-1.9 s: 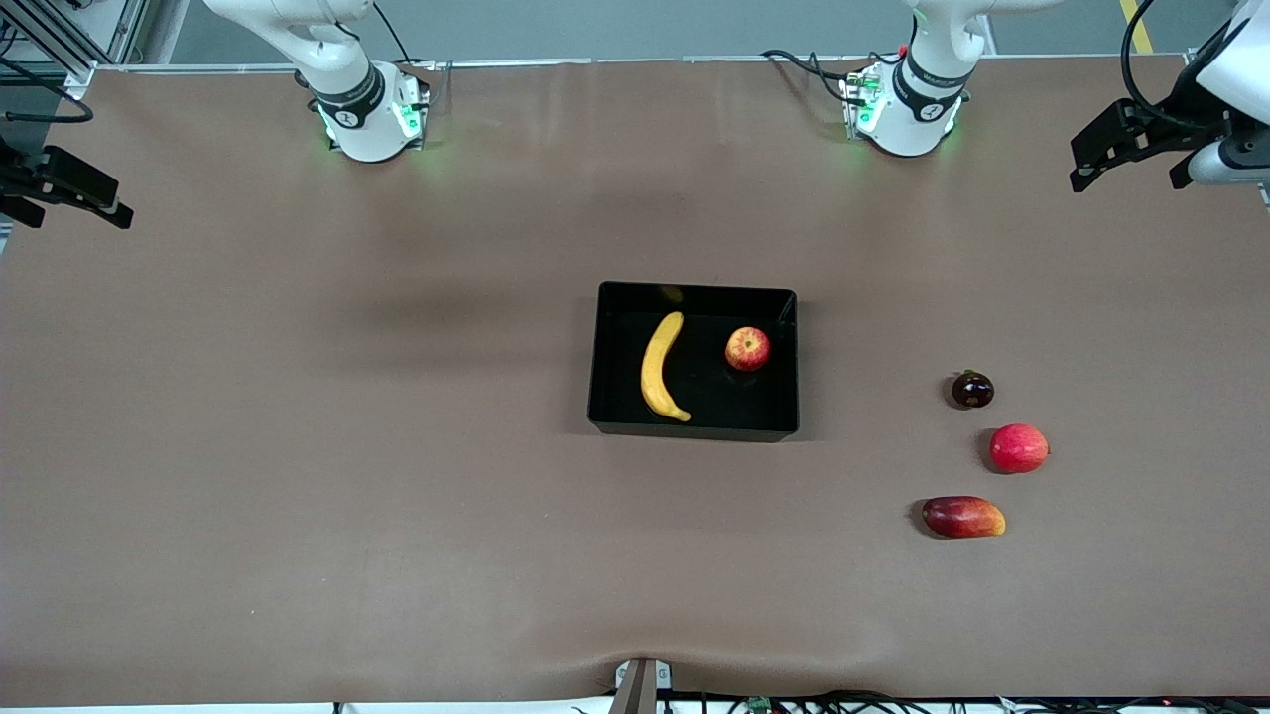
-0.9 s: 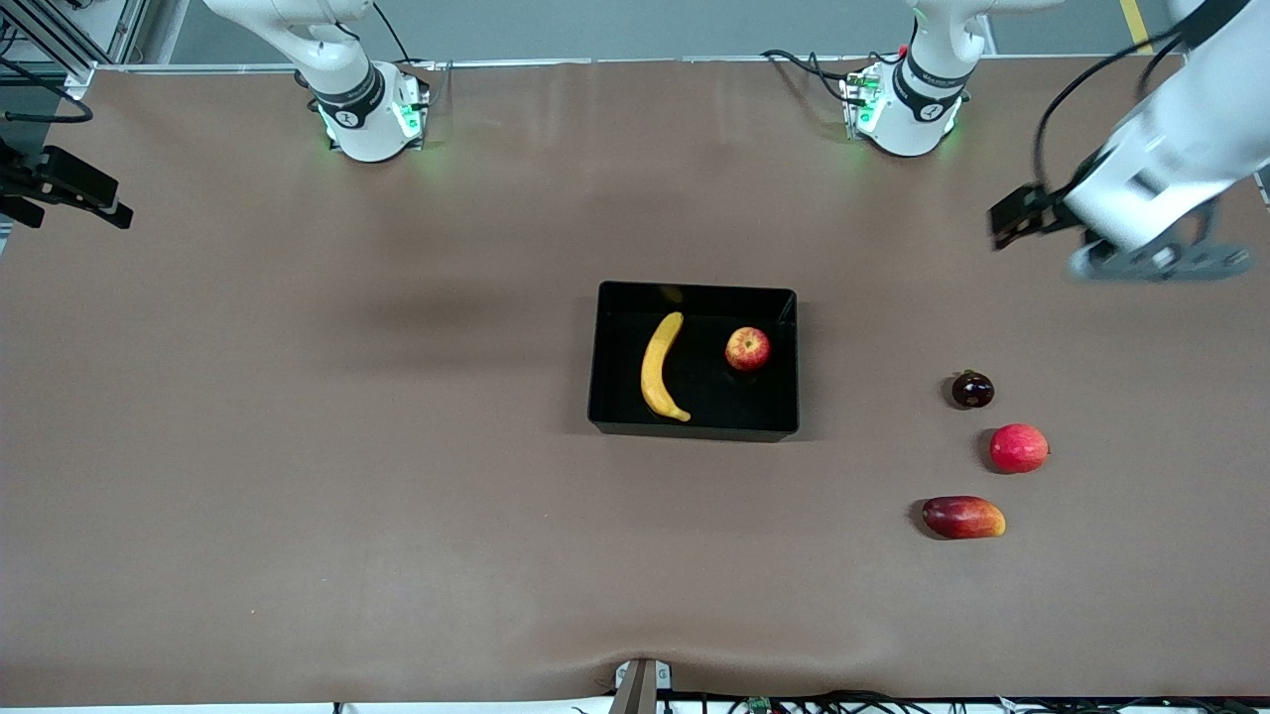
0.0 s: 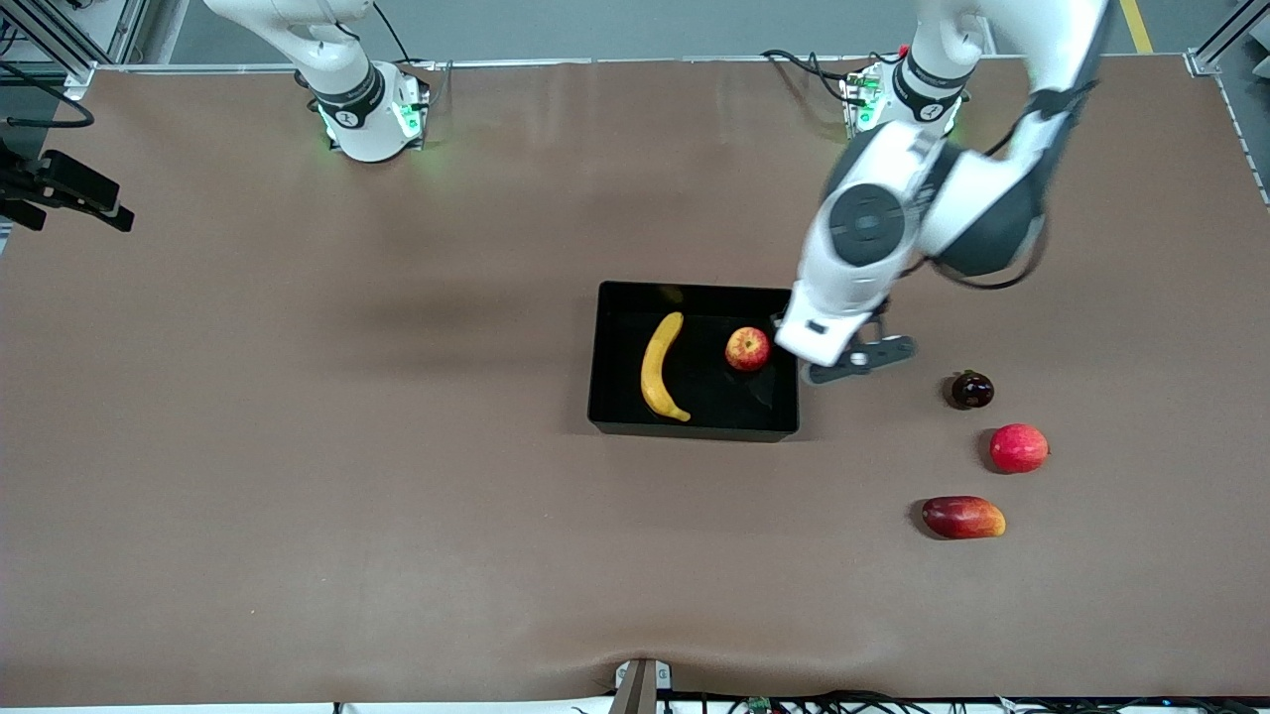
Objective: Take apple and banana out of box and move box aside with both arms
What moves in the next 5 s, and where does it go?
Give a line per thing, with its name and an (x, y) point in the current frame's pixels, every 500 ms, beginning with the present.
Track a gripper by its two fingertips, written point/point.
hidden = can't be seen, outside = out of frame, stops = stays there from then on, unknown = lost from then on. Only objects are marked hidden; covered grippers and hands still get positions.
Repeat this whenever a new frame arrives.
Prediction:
red-yellow apple: (748, 349) hidden (748, 349) (748, 349) (748, 349) hidden hidden (929, 415) (944, 435) (949, 443) (950, 444)
robot's left gripper: (787, 341)/(848, 322) (741, 362)/(792, 338) (726, 364)/(773, 338) (724, 362)/(768, 335) (727, 364)/(762, 343) (739, 367)/(779, 341) (869, 397)/(910, 365) (916, 434)/(952, 404) (928, 450)/(963, 422) (936, 458)/(970, 432) (924, 464)/(966, 431)

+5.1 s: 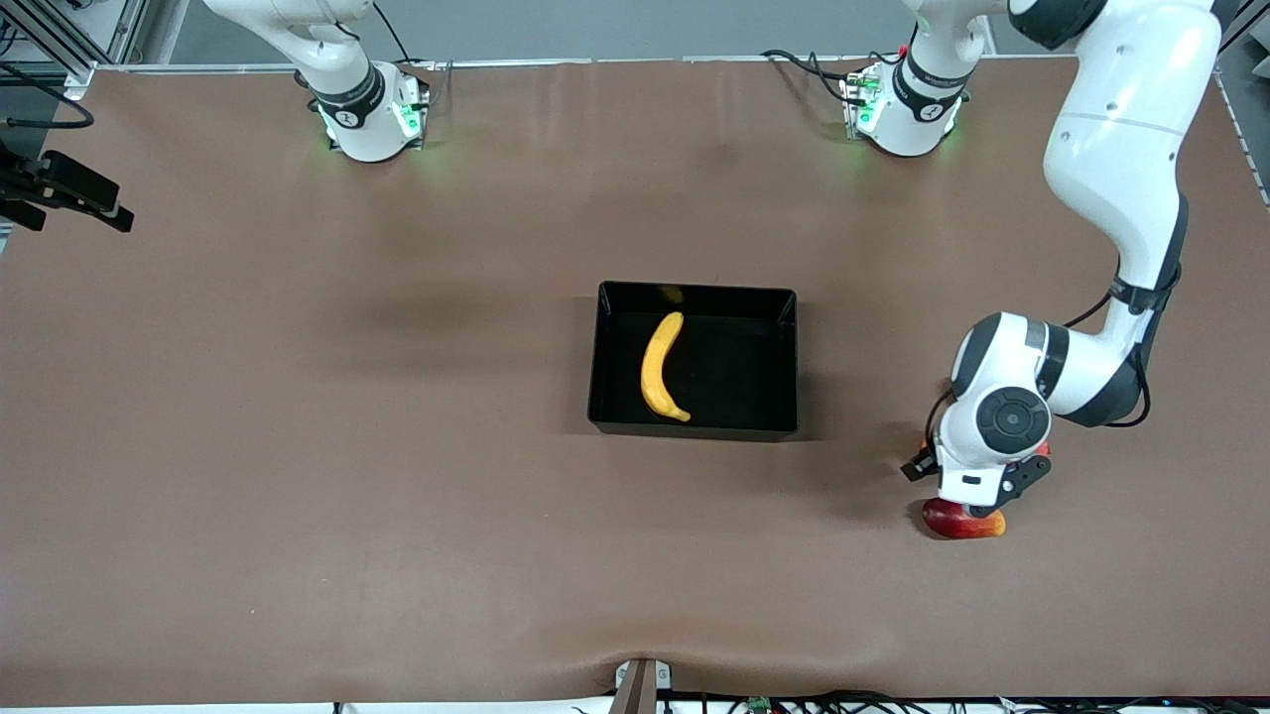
yellow banana: (661, 367) (661, 367) (661, 367) (661, 367) (661, 367) (661, 367) (662, 361) (685, 350) (767, 361) (837, 371) (880, 383)
robot's left gripper: (918, 464)/(962, 431) (798, 417)/(850, 389) (674, 370)/(729, 353) (638, 374)/(690, 366) (625, 379)/(673, 376) (639, 377)/(661, 375) (642, 375)/(662, 373) (649, 353)/(673, 351) (743, 356)/(769, 356) (824, 364)/(850, 367) (864, 375)/(888, 380)
robot's right gripper: (45, 223)/(127, 224) (45, 223)/(127, 224) (45, 223)/(127, 224) (45, 223)/(126, 224) (45, 223)/(127, 224) (43, 226)/(125, 228) (47, 244)/(125, 247) (131, 270)/(193, 269) (327, 312)/(387, 316) (485, 343)/(543, 345) (559, 352)/(611, 355)

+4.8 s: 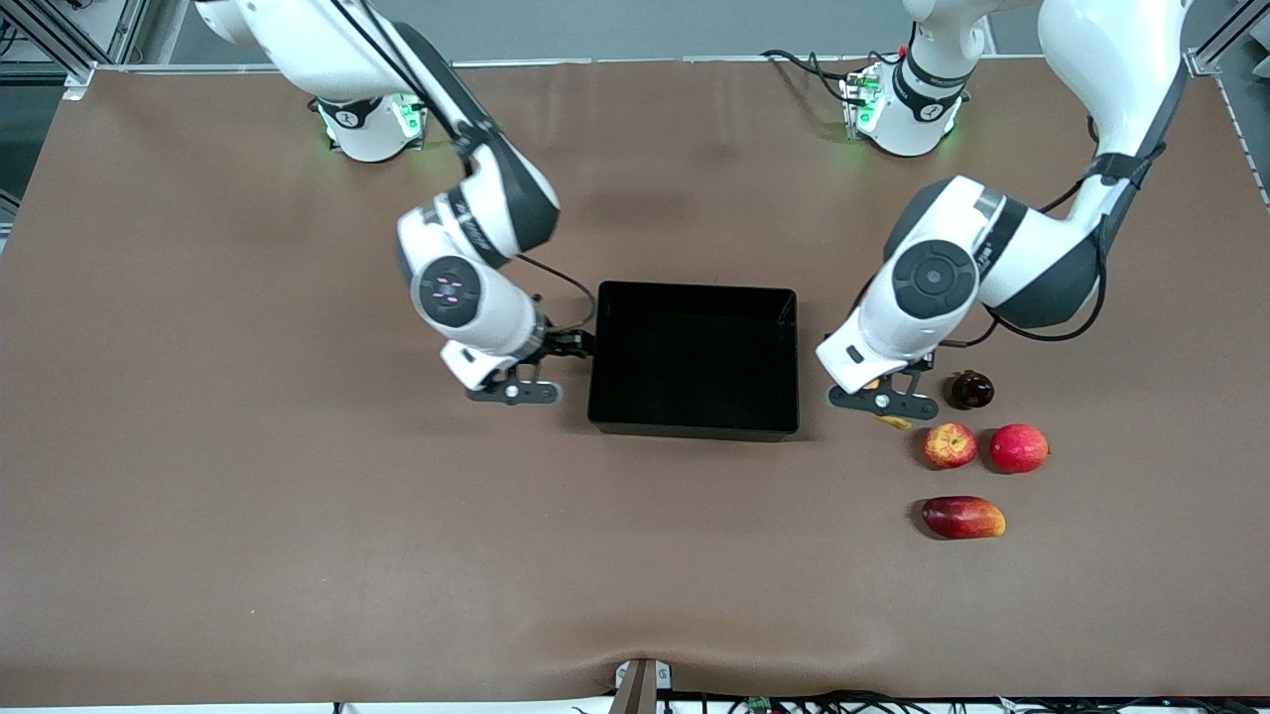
yellow banana: (879, 377) (881, 392) (896, 410) (901, 418) stops
black rectangular box: (695, 361) (695, 361) (695, 369) (592, 388) (430, 413) (304, 389) (294, 378) stops
robot's left gripper: (854, 367)/(879, 370) (858, 380)/(881, 387) (877, 402)/(899, 409) (884, 412)/(905, 420) (882, 420)/(902, 427) (876, 421)/(899, 428) (879, 428)/(934, 444) (896, 407)/(961, 420) (973, 368)/(1050, 381) (1082, 339)/(1175, 342) (1087, 297)/(1187, 297)
robot's right gripper: (528, 351)/(583, 352) (578, 350)/(616, 353) (595, 358)/(598, 359) (492, 368)/(495, 368) (324, 402)/(327, 402) (195, 388)/(198, 388) (197, 371)/(201, 371) (127, 394)/(165, 374) (44, 424)/(111, 381) (40, 313)/(116, 287) (64, 203)/(146, 196)

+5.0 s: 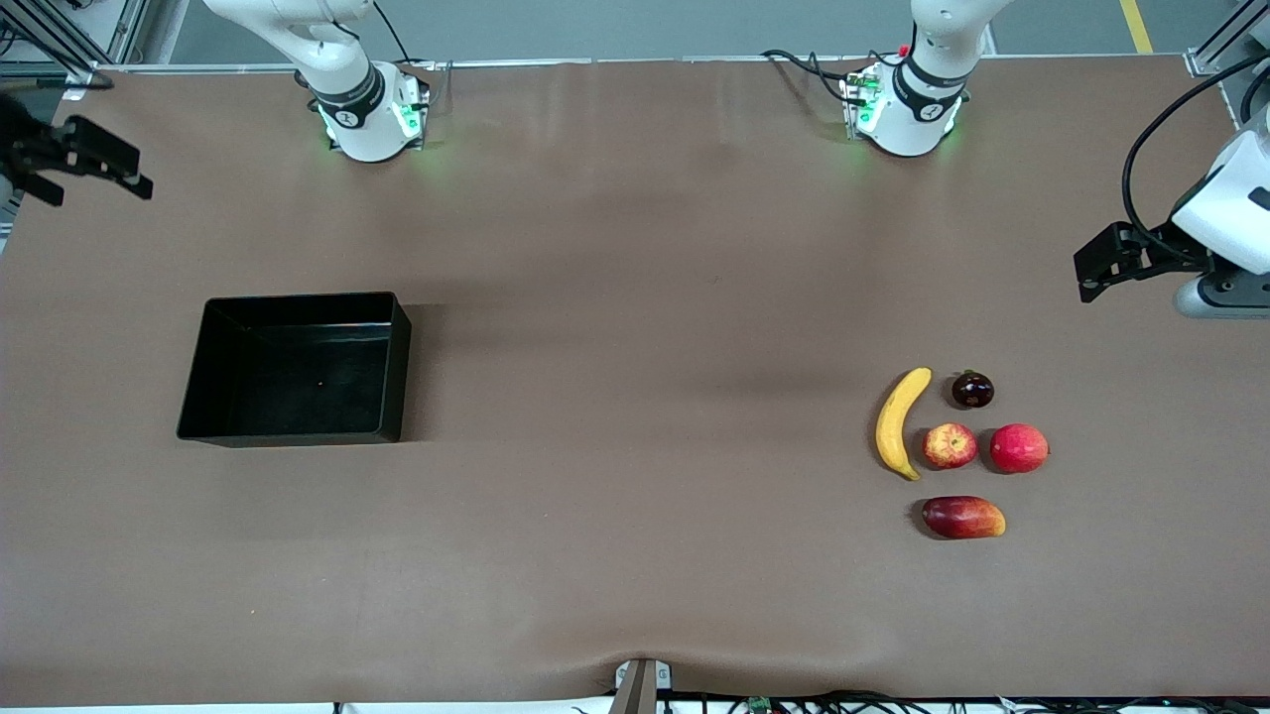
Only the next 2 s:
robot's left gripper: (1086, 296)/(1185, 297) (1107, 267)/(1199, 266) (1108, 201)/(1197, 198) (1104, 200)/(1191, 197) (1098, 210)/(1189, 205)
robot's right gripper: (64, 199)/(147, 192) (33, 196)/(116, 195) (37, 210)/(121, 207) (30, 228)/(115, 225) (35, 229)/(119, 225)

